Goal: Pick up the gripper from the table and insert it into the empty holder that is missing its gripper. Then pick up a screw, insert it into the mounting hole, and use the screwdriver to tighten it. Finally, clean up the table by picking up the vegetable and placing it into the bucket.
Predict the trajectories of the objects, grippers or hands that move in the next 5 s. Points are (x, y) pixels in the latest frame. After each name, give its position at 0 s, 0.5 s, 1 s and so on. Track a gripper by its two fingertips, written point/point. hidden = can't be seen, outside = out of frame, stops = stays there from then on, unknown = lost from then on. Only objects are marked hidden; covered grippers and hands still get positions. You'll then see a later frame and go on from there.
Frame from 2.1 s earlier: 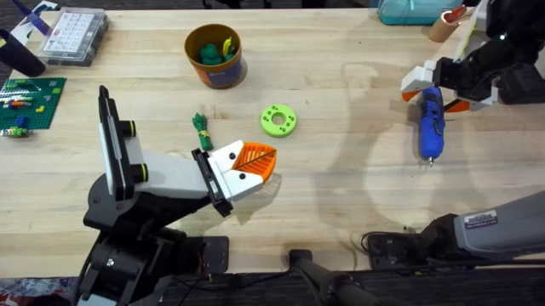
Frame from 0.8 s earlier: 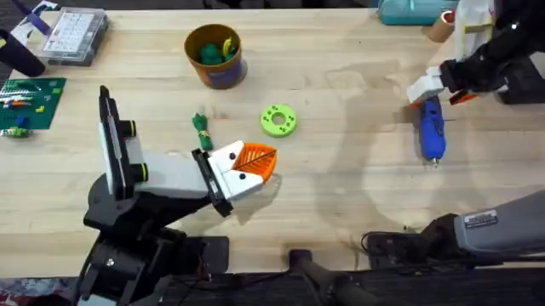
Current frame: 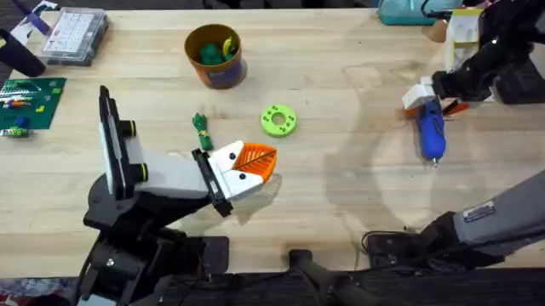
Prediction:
blue electric screwdriver: (432, 124) (431, 124) (434, 118) (443, 94) (411, 55) (380, 16) (331, 4) (311, 4) (289, 11) (250, 26) (219, 42)
right gripper: (407, 113)/(444, 116) (410, 111)/(441, 114) (419, 104)/(443, 108) (435, 83)/(459, 88) outside outside outside outside outside outside (168, 8)/(179, 0)

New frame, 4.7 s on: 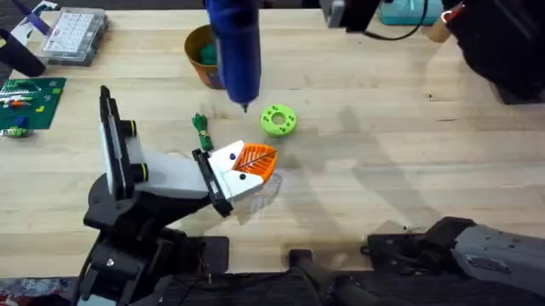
blue electric screwdriver: (235, 36) (209, 47) (198, 54) (188, 60) (183, 66) (183, 69) (184, 72) (184, 74) (185, 75) stops
right gripper: outside (168, 8)/(179, 0) (163, 33)/(173, 17) (159, 59)/(166, 33) (157, 75)/(163, 44) (159, 76)/(165, 46) (161, 78)/(167, 48) (161, 80)/(167, 50) (163, 81)/(169, 52) (166, 81)/(173, 52) (168, 80)/(174, 52)

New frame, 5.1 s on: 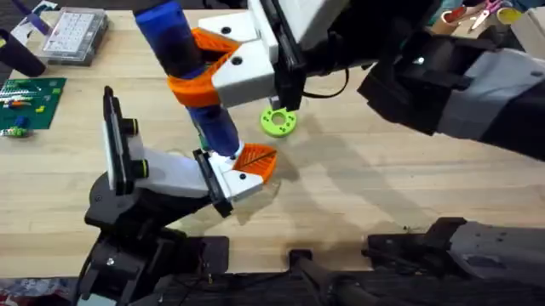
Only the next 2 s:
blue electric screwdriver: (188, 76) (198, 24) (245, 34) (291, 44) (328, 53)
right gripper: (168, 80)/(175, 52) outside outside outside (322, 61)/(322, 46)

